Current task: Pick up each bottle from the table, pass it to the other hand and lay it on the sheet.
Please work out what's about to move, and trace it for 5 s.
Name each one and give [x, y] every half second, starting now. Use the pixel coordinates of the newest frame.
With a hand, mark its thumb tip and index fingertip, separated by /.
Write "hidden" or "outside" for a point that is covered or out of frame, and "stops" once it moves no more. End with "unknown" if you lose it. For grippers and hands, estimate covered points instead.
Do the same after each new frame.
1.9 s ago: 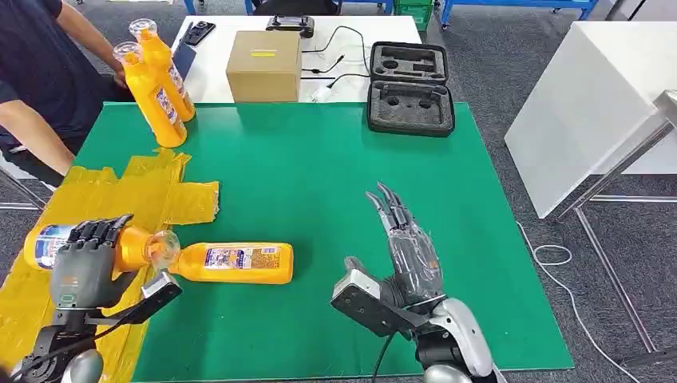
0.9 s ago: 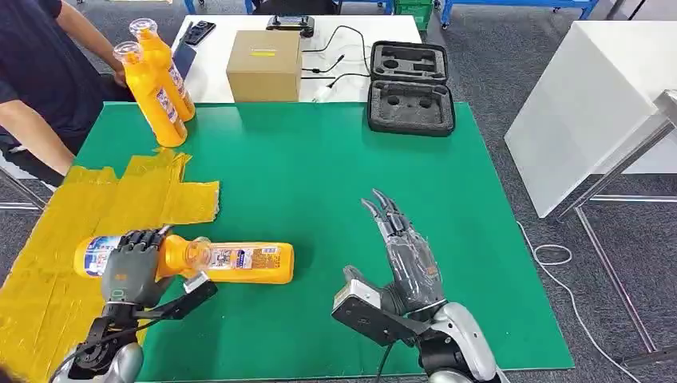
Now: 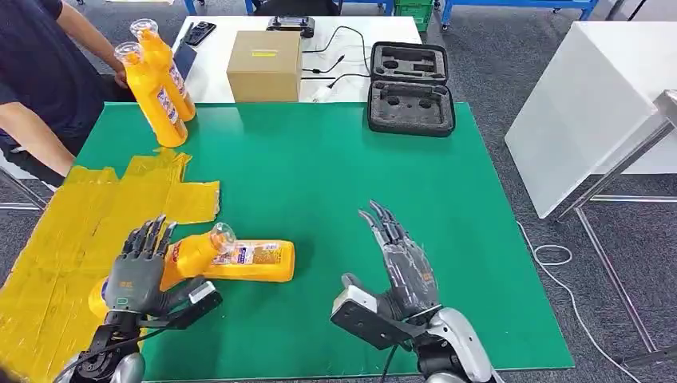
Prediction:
orange bottle with clear cap: [159, 271] [182, 336] [196, 375] hidden hidden hidden hidden hidden hidden hidden hidden
left robot hand: [199, 280]/[173, 222] [194, 271]/[164, 216] [186, 266]/[152, 212] [171, 264]/[134, 211] [104, 258]/[91, 217] [17, 262]/[47, 227] [6, 283]/[46, 223] [66, 268]/[103, 187] [139, 240]/[168, 152] [152, 234]/[179, 149] [132, 230]/[163, 144]
right robot hand: [346, 277]/[360, 211] [345, 276]/[358, 211] [344, 276]/[357, 213] [344, 277]/[357, 213] [348, 272]/[363, 203] [371, 275]/[379, 196] [414, 298]/[402, 204] [432, 274]/[413, 171] [432, 237]/[415, 134] [423, 230]/[413, 133] [389, 219]/[400, 136]
human hand on the left: [83, 175]/[85, 186] [81, 177]/[83, 188] [80, 179]/[82, 189] [77, 181]/[79, 191] [60, 157]/[58, 169] [39, 119]/[31, 133] outside outside [59, 187]/[55, 198] outside outside

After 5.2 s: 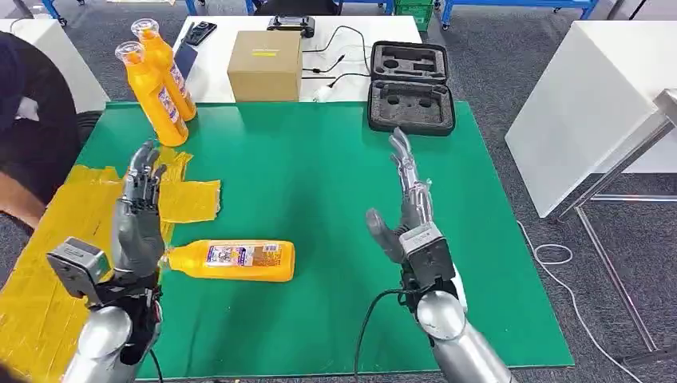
orange bottle with clear cap: hidden hidden hidden hidden hidden hidden [25, 198] [35, 114] [73, 72] [114, 74] [115, 74]
left robot hand: [118, 227]/[151, 142] [77, 223]/[103, 135] [78, 212]/[109, 125] [77, 203]/[111, 114] [63, 207]/[101, 113] [50, 212]/[90, 112] [44, 206]/[86, 102] [46, 198]/[91, 95] [51, 195]/[99, 91] [50, 195]/[103, 86] [49, 202]/[103, 90]
right robot hand: [370, 213]/[391, 138] [322, 233]/[349, 154] [293, 243]/[307, 168] [267, 252]/[275, 186] [261, 262]/[268, 200] [254, 273]/[261, 214] [259, 277]/[266, 221] [259, 277]/[266, 225] [261, 279]/[267, 227] [270, 281]/[279, 231] [271, 281]/[278, 229]
human hand on the left: outside outside outside outside outside outside outside [21, 108]/[36, 122] [84, 94]/[101, 101] [131, 108]/[147, 117] [132, 112]/[148, 121]
human hand on the right: outside outside outside outside outside [47, 227]/[55, 233] [32, 158]/[48, 160] [47, 76]/[65, 89] [97, 72]/[110, 83] outside [97, 48]/[108, 53]

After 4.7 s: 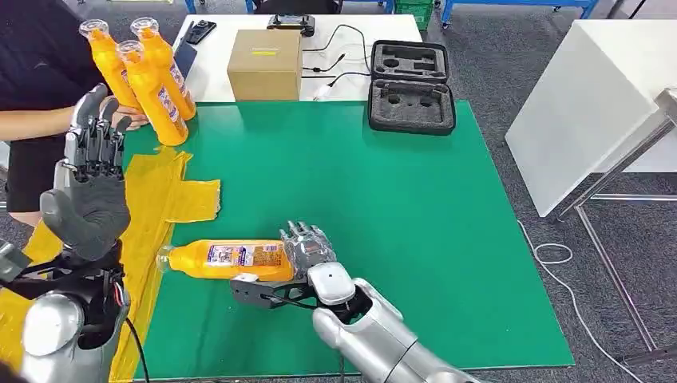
left robot hand: [47, 197]/[102, 86] [51, 205]/[105, 92] [53, 215]/[109, 99] [53, 223]/[110, 105] [56, 226]/[116, 106] [55, 213]/[125, 91] [45, 198]/[126, 71] [43, 196]/[124, 69] [18, 207]/[98, 74] [1, 231]/[75, 88] [0, 225]/[81, 83]
right robot hand: [272, 281]/[280, 231] [270, 280]/[277, 227] [268, 283]/[274, 232] [267, 283]/[272, 232] [268, 281]/[273, 234] [276, 277]/[285, 233] [284, 275]/[295, 230] [282, 280]/[297, 239] [293, 259]/[318, 208] [328, 198]/[363, 136] [309, 167]/[335, 108]
human hand on the left: [131, 108]/[147, 117] [133, 114]/[149, 124] [72, 142]/[76, 154] [83, 82]/[87, 97] [90, 45]/[93, 61] [90, 44]/[91, 59] [91, 51]/[93, 66] [94, 51]/[98, 66] [103, 67]/[108, 82] [110, 82]/[117, 96] [106, 96]/[113, 107]
human hand on the right: outside [97, 48]/[108, 53] [104, 18]/[115, 11] [89, 25]/[100, 25] [79, 27]/[90, 30] [76, 24]/[88, 24] outside outside outside [203, 14]/[227, 5] [152, 31]/[172, 29]

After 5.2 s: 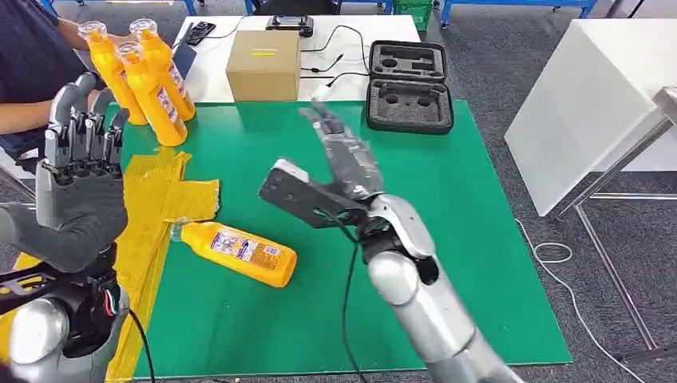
orange bottle with clear cap: [115, 74] [115, 74] [115, 74] [115, 74] [115, 74] [115, 74] [116, 75] [119, 77] [122, 80] [117, 77] [98, 137]
orange bottle with clear cap: [236, 252] [236, 252] [236, 251] [235, 248] [235, 248] [235, 247] [237, 246] [241, 246] [246, 246] [245, 243] [247, 241]
left robot hand: [0, 215]/[88, 75] [0, 235]/[81, 98] [13, 227]/[94, 94] [0, 219]/[82, 80] [0, 213]/[80, 71] [0, 205]/[67, 66] [0, 196]/[49, 58] [0, 188]/[40, 49] [0, 179]/[31, 41] [0, 226]/[10, 54] [0, 249]/[2, 88]
right robot hand: [286, 167]/[301, 111] [217, 205]/[225, 146] [214, 247]/[220, 199] [248, 282]/[252, 228] [258, 284]/[264, 232] [264, 282]/[270, 234] [285, 275]/[293, 230] [325, 260]/[341, 218] [364, 246]/[388, 206] [345, 177]/[377, 136] [347, 108]/[380, 64]
human hand on the left: [102, 104]/[110, 114] outside outside outside outside outside outside outside outside [74, 13]/[91, 38] outside
human hand on the right: [118, 42]/[135, 44] [104, 68]/[114, 72] [104, 72]/[114, 77] [104, 72]/[114, 78] [104, 74]/[114, 79] [104, 74]/[114, 79] outside outside outside outside [111, 87]/[129, 93]

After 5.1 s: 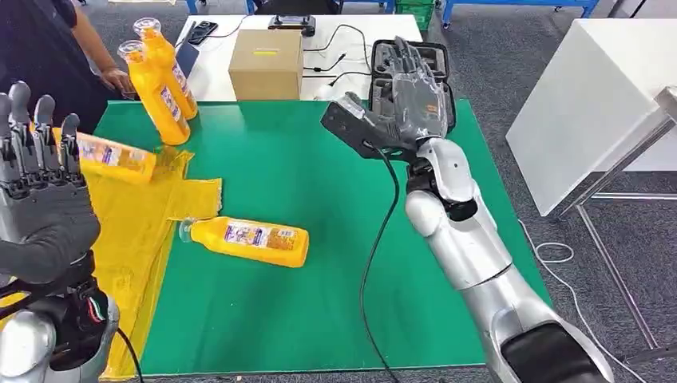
orange bottle with clear cap: [93, 152] [146, 206] [118, 144] [93, 93] [107, 83] [121, 74] stops
orange bottle with clear cap: [248, 240] [274, 246] [296, 250] [299, 251] stops
left robot hand: [0, 252]/[1, 95] [0, 206]/[38, 66] [0, 171]/[61, 42] [0, 166]/[55, 35] [0, 167]/[45, 33] [0, 169]/[36, 31] [0, 178]/[34, 41] [0, 187]/[28, 46] [0, 210]/[10, 51] [0, 220]/[6, 60] [0, 231]/[2, 69]
right robot hand: [349, 95]/[382, 50] [289, 147]/[315, 98] [253, 215]/[271, 175] [261, 243]/[277, 202] [273, 257]/[288, 213] [285, 271]/[300, 224] [296, 261]/[314, 217] [302, 264]/[318, 219] [307, 275]/[319, 225] [310, 276]/[322, 227] [313, 278]/[324, 228]
human hand on the left: outside [95, 182]/[104, 199] [63, 100]/[68, 115] outside outside outside outside outside outside outside outside

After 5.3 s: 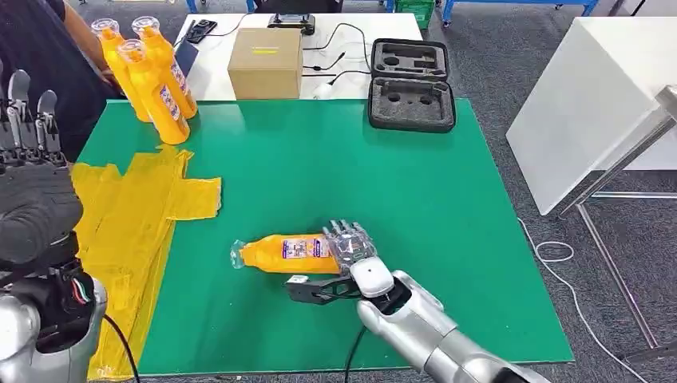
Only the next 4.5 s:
orange bottle with clear cap: [300, 254] [300, 253] [304, 251] [311, 176] [310, 149] [231, 151] [200, 184] [170, 218] [134, 220] [120, 217]
left robot hand: [0, 238]/[0, 74] [0, 238]/[0, 77] [0, 233]/[3, 77] [35, 241]/[60, 150] [116, 237]/[81, 158] [142, 238]/[120, 163] [134, 239]/[113, 163] [125, 239]/[107, 164] [125, 226]/[110, 152] [125, 220]/[111, 146]
right robot hand: [315, 278]/[325, 229] [317, 275]/[325, 231] [320, 272]/[329, 231] [344, 218]/[354, 166] [351, 201]/[355, 141] [291, 216]/[296, 134] [267, 241]/[268, 163] [244, 266]/[239, 191] [219, 271]/[213, 191] [210, 268]/[200, 186]
human hand on the right: [107, 79]/[121, 90] [109, 84]/[123, 93] [106, 80]/[121, 87] [89, 10]/[105, 7] outside outside outside outside outside outside

